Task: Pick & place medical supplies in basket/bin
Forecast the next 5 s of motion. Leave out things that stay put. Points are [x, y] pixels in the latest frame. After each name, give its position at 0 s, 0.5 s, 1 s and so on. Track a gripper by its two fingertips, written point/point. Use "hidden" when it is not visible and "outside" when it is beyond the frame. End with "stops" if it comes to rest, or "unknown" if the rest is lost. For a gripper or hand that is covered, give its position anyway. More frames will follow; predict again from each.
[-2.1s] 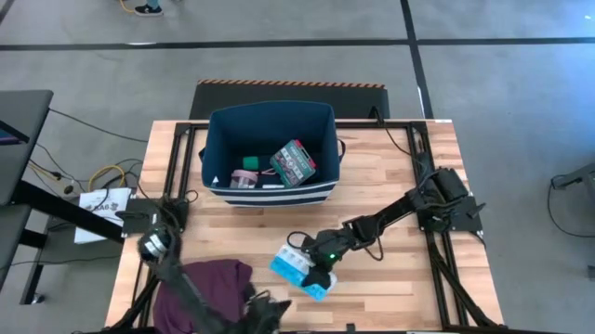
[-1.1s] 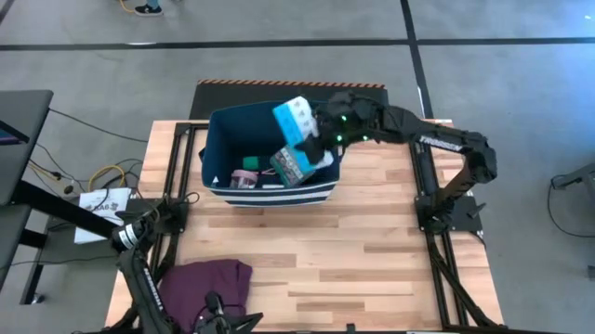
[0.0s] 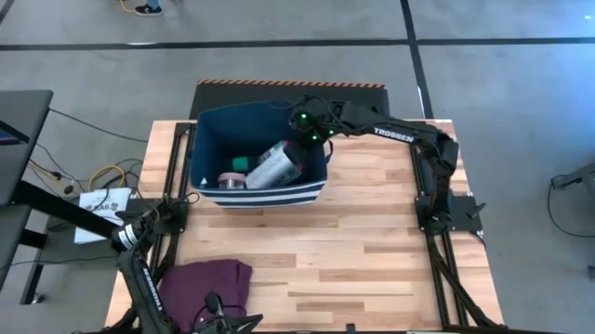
blue and white box: [272, 170] [270, 180] stops
robot's left gripper: [261, 316]/[261, 316] [258, 310]/[258, 310] [227, 255]/[227, 255] [204, 220]/[204, 220] [214, 211]/[214, 211] [210, 205]/[210, 205] [213, 226]/[213, 226] [233, 253]/[233, 253] [223, 225]/[223, 225] [214, 226]/[214, 226] [223, 224]/[223, 224]
robot's right gripper: [286, 156]/[293, 149] [304, 162]/[306, 153] [374, 199]/[370, 186] [406, 221]/[400, 207] [416, 248]/[405, 237] [414, 243]/[404, 232] [404, 237]/[395, 225] [403, 233]/[394, 221] [403, 237]/[394, 226] stops

